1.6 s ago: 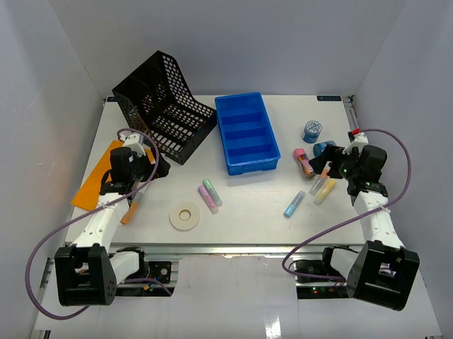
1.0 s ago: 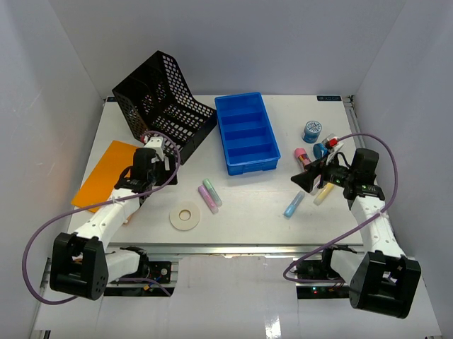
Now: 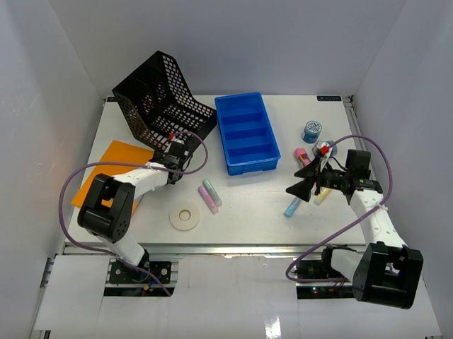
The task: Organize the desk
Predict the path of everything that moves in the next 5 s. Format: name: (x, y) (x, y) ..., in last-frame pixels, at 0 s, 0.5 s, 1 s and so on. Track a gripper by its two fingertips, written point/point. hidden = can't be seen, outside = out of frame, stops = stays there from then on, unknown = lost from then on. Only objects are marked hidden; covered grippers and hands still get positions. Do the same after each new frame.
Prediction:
orange folder: (117, 180) (118, 181) (119, 181) (121, 182) (130, 183) (138, 185) (142, 186) (146, 186) (153, 182) (161, 173) (170, 145)
robot's left gripper: (149, 173)/(162, 177) (145, 174)/(155, 178) (148, 176)/(151, 177) (152, 173)/(154, 174) (158, 171)/(160, 171) (162, 169)/(164, 169) (165, 170)/(168, 170) (169, 168)/(172, 168) (176, 171)/(179, 171) (168, 163)/(187, 164) (159, 162)/(180, 165)
robot's right gripper: (286, 188)/(294, 174) (286, 189)/(293, 175) (285, 189)/(292, 175) (284, 190)/(291, 175) (258, 194)/(263, 179) (207, 183)/(214, 174) (176, 146)/(187, 147) (165, 149)/(178, 151) (170, 155)/(172, 156) (180, 147)/(180, 147) (199, 119)/(199, 118)

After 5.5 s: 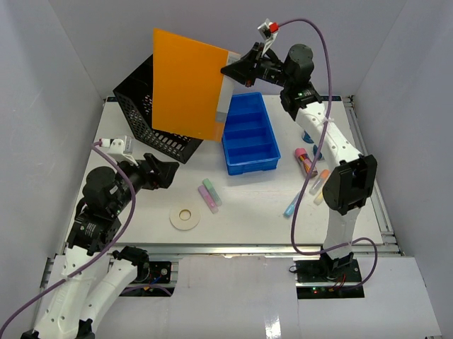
orange folder: (192, 85) (186, 93) (172, 93) (158, 91) (150, 97) (155, 107) stops
robot's left gripper: (157, 160)/(178, 162) (155, 160)/(176, 161) (155, 162)/(176, 162) (154, 161)/(175, 161) (155, 168)/(175, 168) (165, 182)/(183, 179) (181, 198)/(197, 192) (192, 208)/(207, 202) (200, 200)/(211, 196) stops
robot's right gripper: (221, 69)/(221, 69) (213, 76)/(213, 76) (193, 80)/(193, 80) (181, 78)/(181, 77) (168, 82)/(168, 82) (168, 109)/(179, 98) (230, 115)/(238, 97) (285, 185)/(291, 169) (289, 190)/(295, 175) stops

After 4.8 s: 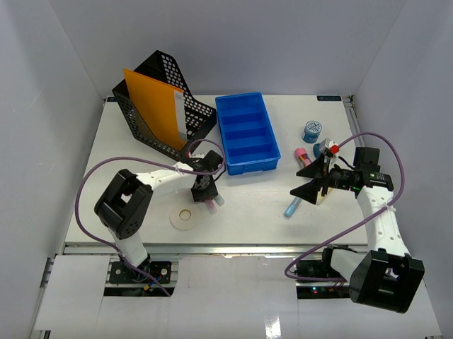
pink highlighter: (208, 200) (205, 200) (221, 178) hidden hidden (245, 160) stops
robot's left gripper: (201, 200)/(211, 197) (202, 199)/(208, 197) (212, 183)/(218, 183) (247, 147)/(251, 152) (244, 148)/(247, 155) (246, 138)/(259, 155) (199, 157)/(221, 167) (186, 186)/(206, 189) (193, 199)/(212, 195) (203, 200)/(222, 191) (208, 200)/(224, 191)
robot's right gripper: (290, 190)/(296, 173) (291, 190)/(297, 173) (293, 189)/(299, 173) (293, 189)/(299, 173) (293, 190)/(299, 174) (294, 206)/(297, 183) (302, 217)/(292, 196) (297, 214)/(288, 201) (291, 208)/(288, 203) (259, 140)/(259, 134) (251, 151)/(251, 145)

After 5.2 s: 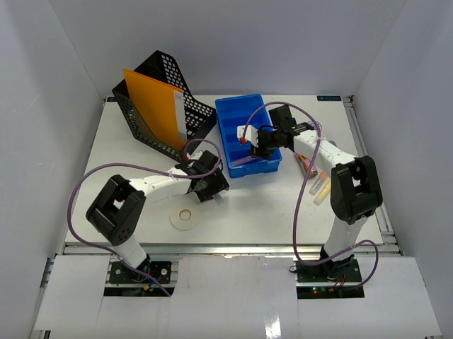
green highlighter: (214, 192) (214, 192) (213, 192) (214, 184) (230, 149) (248, 153) (253, 163) stops
robot's left gripper: (212, 197)/(227, 189) (211, 197)/(225, 190) (210, 194)/(216, 192) (201, 194)/(207, 193) (230, 146)/(236, 150) (247, 147)/(250, 152) (243, 149)/(252, 163) (219, 138)/(238, 156) (181, 170)/(203, 181) stops
robot's right gripper: (252, 157)/(252, 144) (267, 162)/(270, 146) (280, 187)/(284, 170) (288, 187)/(293, 170) (289, 187)/(294, 171) (289, 187)/(295, 171) (291, 187)/(297, 172) (308, 173)/(323, 165) (320, 177)/(334, 179) (323, 184)/(335, 189) (325, 184)/(333, 189)

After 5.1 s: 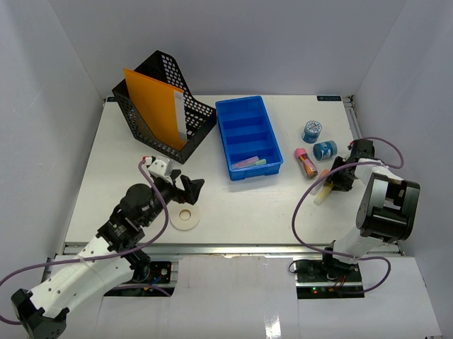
yellow highlighter: (325, 192) (329, 194) (294, 176) (257, 157) (252, 158) (250, 165) stops
orange highlighter: (319, 182) (319, 182) (319, 182) (319, 182) (319, 182) (319, 182) (319, 182) (319, 182) (320, 182) (323, 181) (307, 168)
robot's left gripper: (181, 170)/(203, 179) (182, 170)/(204, 179) (191, 174)/(211, 185) (196, 180)/(214, 194) (195, 183)/(213, 196) (194, 186)/(211, 199) (188, 186)/(207, 198) stops
robot's right gripper: (325, 184)/(333, 188) (329, 185)/(334, 187) (311, 153)/(316, 151) (244, 148)/(244, 142) (242, 157)/(243, 151) (247, 160)/(249, 147) (305, 161)/(318, 158) (318, 179)/(330, 183) (316, 177)/(326, 182) (321, 177)/(326, 179) (322, 162)/(327, 161)

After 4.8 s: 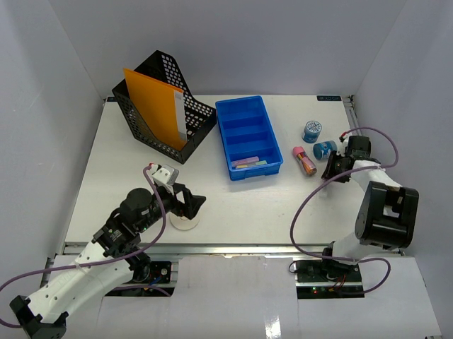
orange highlighter: (326, 179) (278, 152) (262, 155) (256, 160) stops
robot's left gripper: (186, 185)/(205, 197) (186, 186)/(205, 197) (186, 187)/(206, 197) (187, 188)/(207, 198) (191, 206)/(207, 206) (183, 218)/(204, 215) (185, 216)/(203, 215) (193, 213)/(206, 213) (199, 211)/(206, 211) (224, 167)/(232, 168) (249, 123)/(256, 125)
robot's right gripper: (323, 177)/(328, 178) (283, 150)/(287, 146) (247, 159)/(248, 154) (248, 164)/(249, 152) (275, 157)/(283, 138) (284, 178)/(291, 162) (287, 177)/(294, 162) (288, 177)/(295, 162) (290, 176)/(297, 162) stops

